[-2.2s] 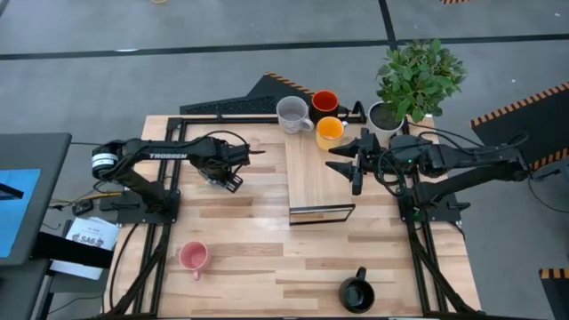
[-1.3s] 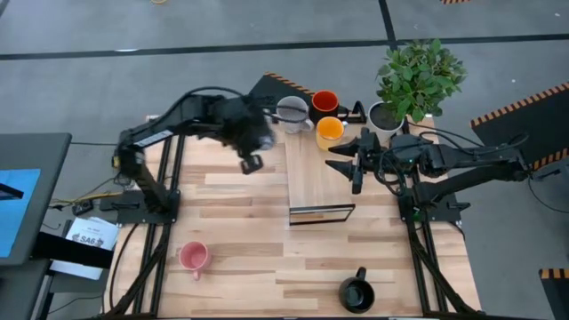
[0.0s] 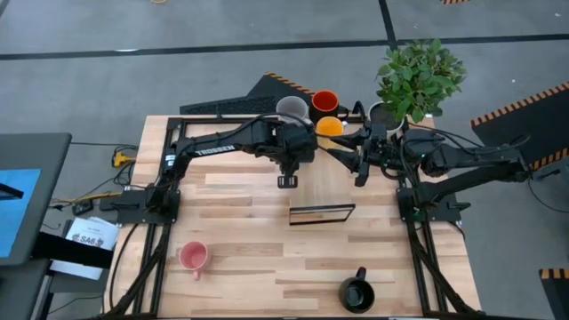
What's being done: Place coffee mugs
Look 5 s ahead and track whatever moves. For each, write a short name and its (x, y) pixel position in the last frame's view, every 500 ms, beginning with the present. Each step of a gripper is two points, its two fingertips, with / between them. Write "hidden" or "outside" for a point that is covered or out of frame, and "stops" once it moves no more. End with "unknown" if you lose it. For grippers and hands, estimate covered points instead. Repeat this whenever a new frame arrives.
robot's left gripper: (297, 159)/(297, 161) (303, 154)/(303, 160) (296, 139)/(297, 153) (277, 124)/(281, 140) (237, 131)/(240, 143) (230, 130)/(233, 142) stops
robot's right gripper: (329, 149)/(331, 138) (329, 149)/(331, 138) (329, 149)/(331, 137) (329, 149)/(331, 137) (329, 149)/(331, 138) (328, 150)/(330, 138) (309, 159)/(312, 155) (297, 171)/(297, 171) (296, 164)/(296, 164) (297, 158)/(297, 158) (301, 168)/(301, 168)

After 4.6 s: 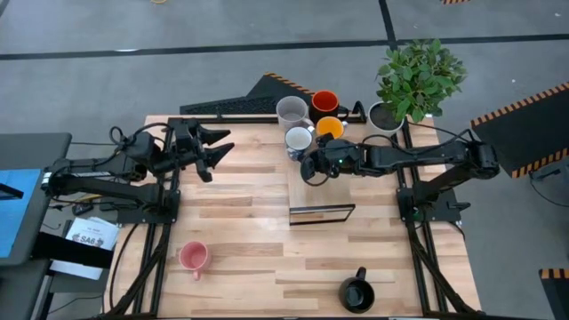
round black mug: (357, 293) (357, 293) (357, 293) (357, 293) (357, 293) (357, 293) (357, 293) (354, 276) (348, 234) (341, 191) (338, 173)
robot's right gripper: (297, 158)/(297, 158) (309, 165)/(309, 165) (338, 152)/(338, 152) (332, 153)/(332, 153) (331, 160)/(331, 158) (375, 255)/(379, 250) (379, 286)/(390, 283) (364, 292)/(375, 289) (369, 288)/(370, 288) (350, 210)/(351, 210) (346, 162)/(347, 161)

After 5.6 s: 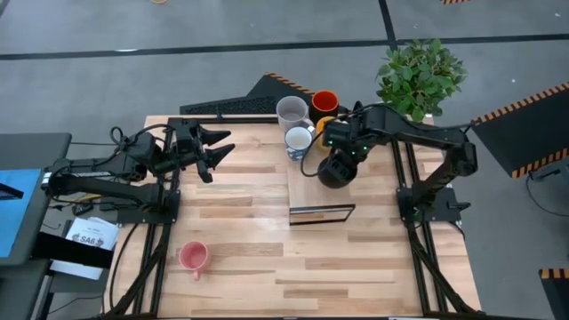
robot's right gripper: (347, 163)/(348, 162) (344, 160)/(347, 157) (339, 158)/(343, 155) (342, 149)/(346, 146) (343, 146)/(346, 143) (364, 172)/(364, 172) (345, 187)/(345, 187) (337, 181)/(337, 181) (336, 184)/(336, 184) (328, 156)/(329, 155) (325, 155)/(329, 149)

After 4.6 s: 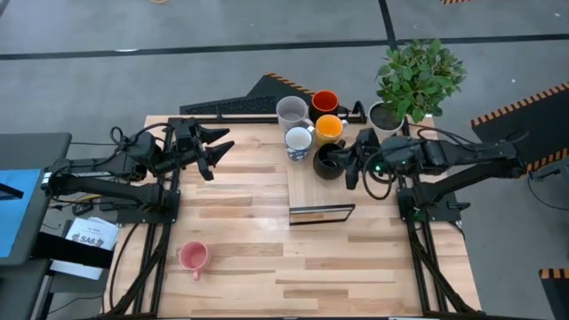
pink mug: (195, 258) (195, 258) (195, 258) (195, 258) (195, 258) (195, 258) (195, 258) (195, 258) (195, 258) (192, 260) (250, 193)
robot's left gripper: (229, 129)/(234, 140) (229, 129)/(234, 140) (229, 129)/(234, 140) (229, 129)/(234, 140) (230, 129)/(234, 140) (230, 129)/(234, 140) (224, 185)/(226, 197) (199, 233)/(197, 247) (198, 239)/(195, 252) (196, 246)/(196, 247) (243, 179)/(243, 179)
robot's right gripper: (327, 155)/(328, 153) (325, 156)/(329, 149) (324, 157)/(329, 148) (328, 167)/(331, 155) (336, 159)/(337, 148) (339, 151)/(339, 140) (338, 155)/(339, 145) stops

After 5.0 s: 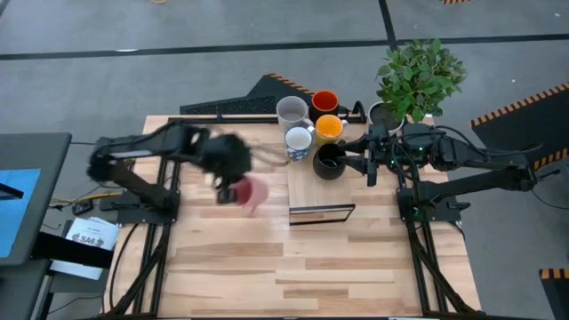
pink mug: (250, 193) (294, 188) (298, 185) (301, 181) stops
robot's left gripper: (243, 179)/(243, 179) (291, 170)/(291, 170) (296, 172)/(296, 173) (301, 167)/(300, 171) (302, 152)/(302, 164) (279, 127)/(282, 139) (263, 149)/(263, 151) (235, 153)/(235, 153) (223, 167)/(223, 167) (221, 175)/(221, 175) (222, 183)/(222, 183)
robot's right gripper: (337, 158)/(338, 147) (337, 152)/(339, 142) (337, 152)/(339, 142) (337, 152)/(339, 142) (337, 152)/(339, 142) (337, 152)/(339, 142) (337, 152)/(339, 142) (337, 152)/(339, 143) (338, 150)/(339, 146) (338, 151)/(338, 151) (340, 169)/(340, 169)

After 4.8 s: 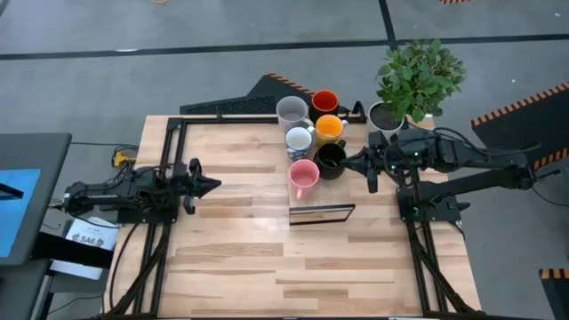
robot's right gripper: (339, 162)/(339, 162) (352, 173)/(352, 173) (371, 181)/(370, 181) (362, 186)/(362, 186) (355, 190)/(355, 188) stops

